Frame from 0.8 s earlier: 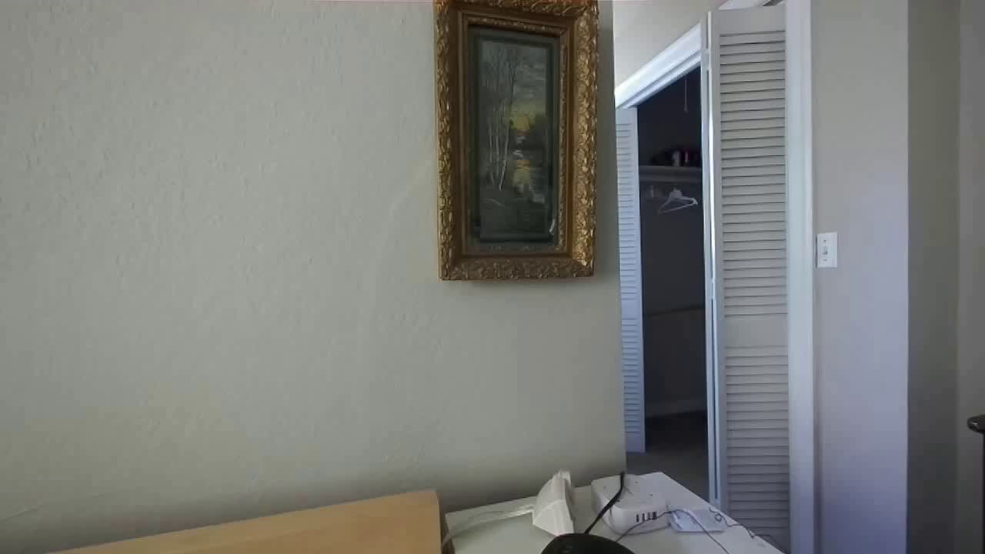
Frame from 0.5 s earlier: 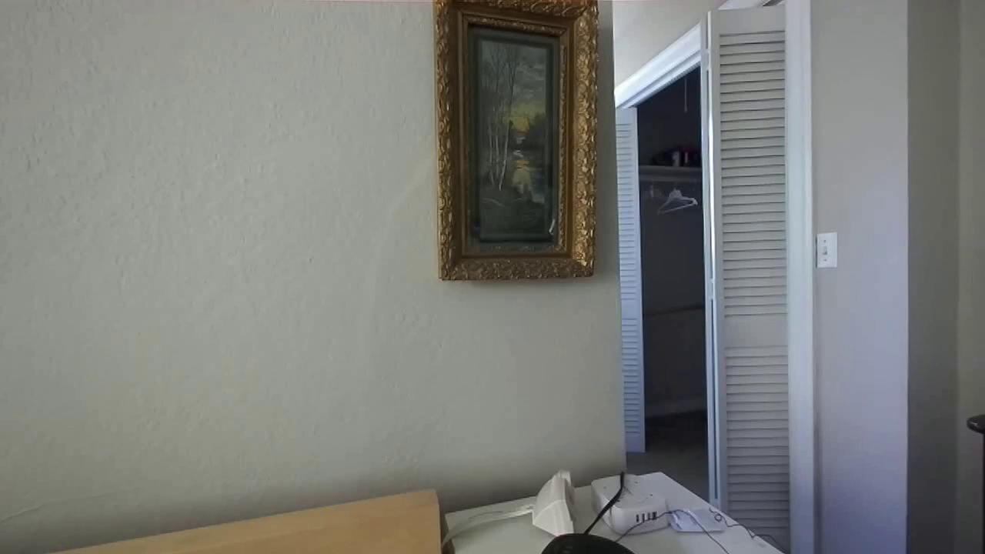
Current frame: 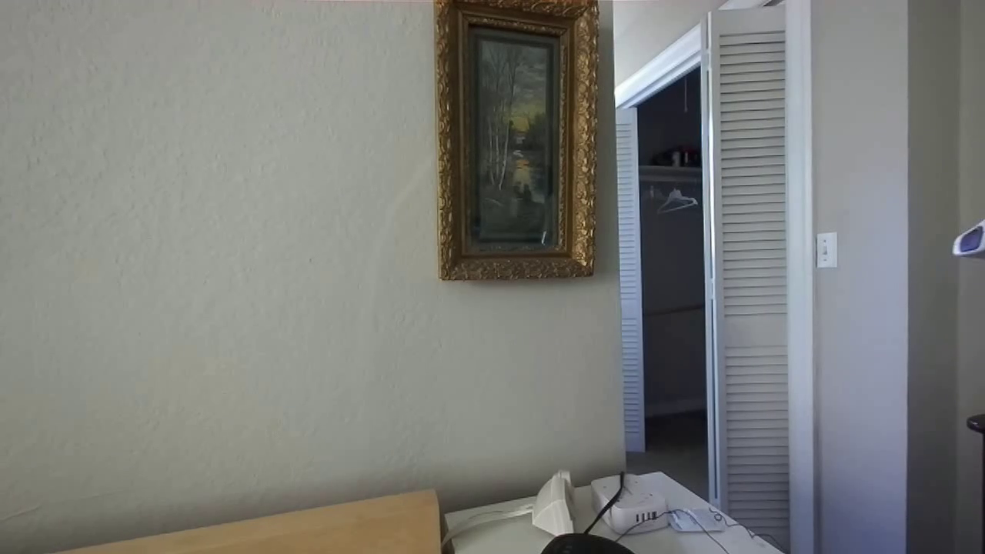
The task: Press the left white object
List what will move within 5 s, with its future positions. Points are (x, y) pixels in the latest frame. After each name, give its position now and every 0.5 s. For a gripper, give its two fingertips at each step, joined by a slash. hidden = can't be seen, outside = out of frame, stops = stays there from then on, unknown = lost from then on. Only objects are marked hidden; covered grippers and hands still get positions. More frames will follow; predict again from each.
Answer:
gripper: outside (867, 490)/(810, 493) (748, 468)/(684, 460) (673, 471)/(613, 456) (628, 477)/(571, 459) (628, 477)/(572, 458) (624, 497)/(568, 478) (608, 498)/(554, 477) (597, 505)/(546, 483) (582, 511)/(542, 494) (575, 513)/(540, 497)

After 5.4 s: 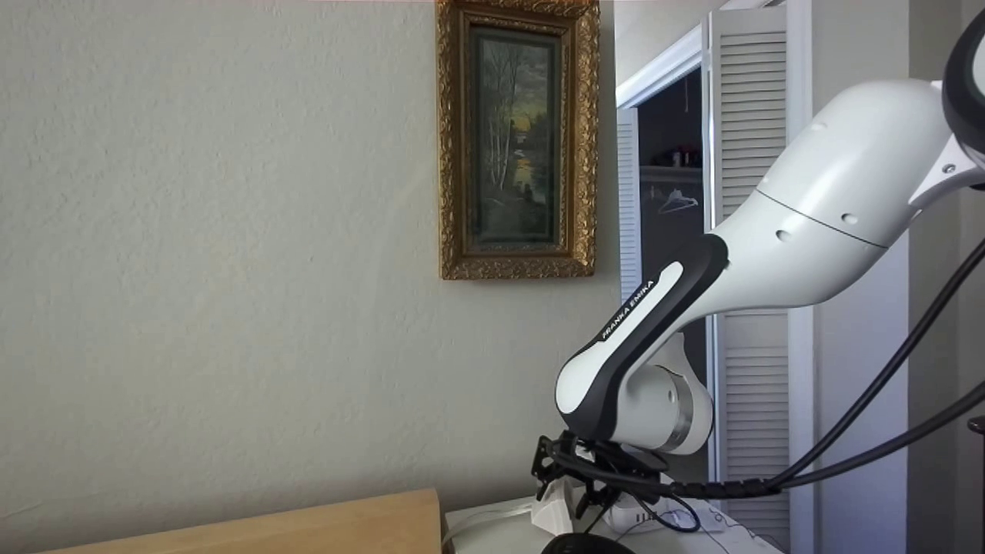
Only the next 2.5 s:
gripper: (577, 514)/(541, 497) (572, 516)/(542, 502) (576, 516)/(540, 500) (593, 480)/(544, 465) (617, 452)/(564, 437) (649, 435)/(589, 427)

